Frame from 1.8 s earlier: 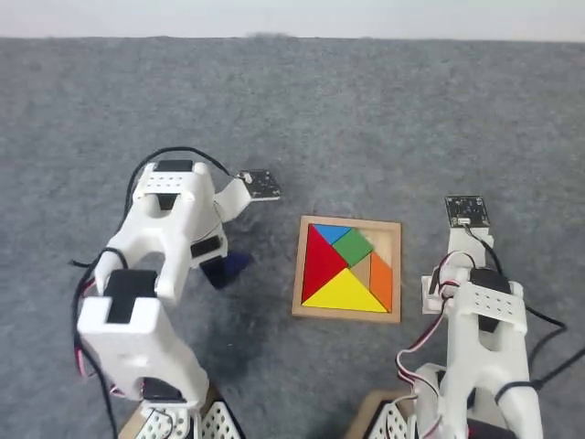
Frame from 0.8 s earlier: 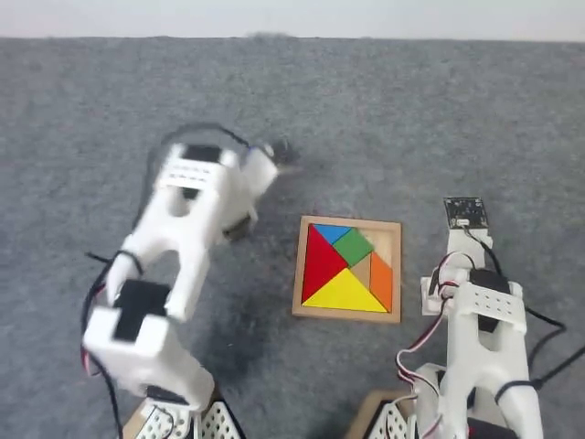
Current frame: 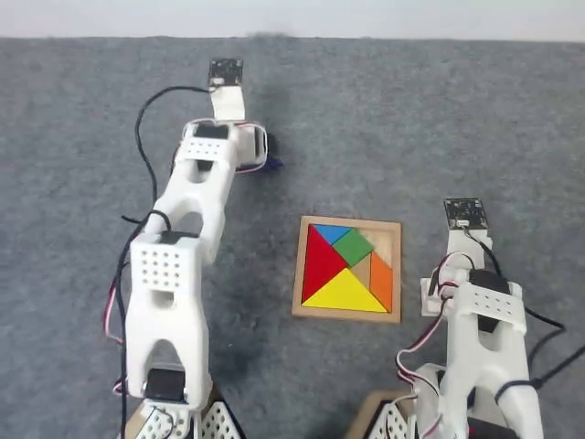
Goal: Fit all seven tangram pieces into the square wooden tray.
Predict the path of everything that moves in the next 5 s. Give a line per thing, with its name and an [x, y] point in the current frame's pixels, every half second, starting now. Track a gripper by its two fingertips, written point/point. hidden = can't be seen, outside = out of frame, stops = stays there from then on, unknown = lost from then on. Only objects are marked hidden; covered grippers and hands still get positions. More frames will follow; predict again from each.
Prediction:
purple triangle tangram piece: [257, 160] [242, 193] [225, 207] [208, 221] [195, 232] [206, 230] [222, 225] [311, 241] [356, 249] [373, 249] [385, 243]
left gripper: [245, 148]/[273, 150] [230, 182]/[255, 185] [215, 197]/[241, 205] [200, 213]/[228, 225] [187, 225]/[217, 241] [199, 224]/[226, 240] [216, 221]/[242, 237] [306, 232]/[330, 245] [348, 241]/[374, 248] [365, 242]/[392, 241] [372, 240]/[413, 235]

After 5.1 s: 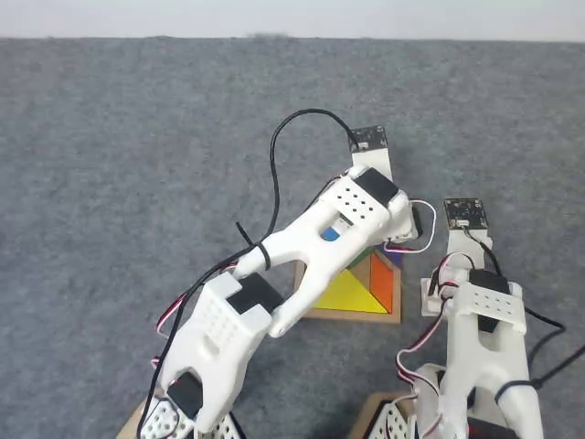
purple triangle tangram piece: [388, 241] [387, 241] [387, 241] [383, 240] [376, 239] [374, 238] [374, 238] [378, 242] stops
left gripper: [373, 240]/[418, 234] [336, 188]/[374, 184] [216, 194]/[246, 198] [162, 219]/[189, 226] [153, 259]/[179, 264] [149, 274]/[175, 279] [150, 277]/[177, 282] [150, 277]/[177, 282] [150, 277]/[177, 282] [148, 279]/[177, 279] [149, 279]/[176, 277]
right gripper: [442, 296]/[451, 296] [446, 297]/[454, 297] [437, 272]/[445, 271] [420, 256]/[428, 255] [397, 247]/[406, 245] [389, 255]/[398, 253] [370, 222]/[378, 220] [367, 237]/[376, 235] [386, 240]/[394, 238] [421, 277]/[430, 276] [419, 293]/[428, 291]

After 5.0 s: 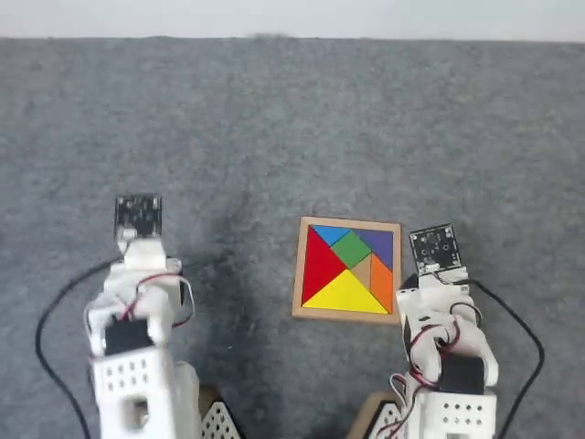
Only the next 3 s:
left gripper: [149, 279]/[176, 277] [152, 279]/[172, 274] [154, 280]/[173, 275] [155, 285]/[174, 281] [156, 290]/[175, 287] stops
right gripper: [419, 293]/[428, 291] [419, 293]/[428, 291] [430, 297]/[439, 296] stops

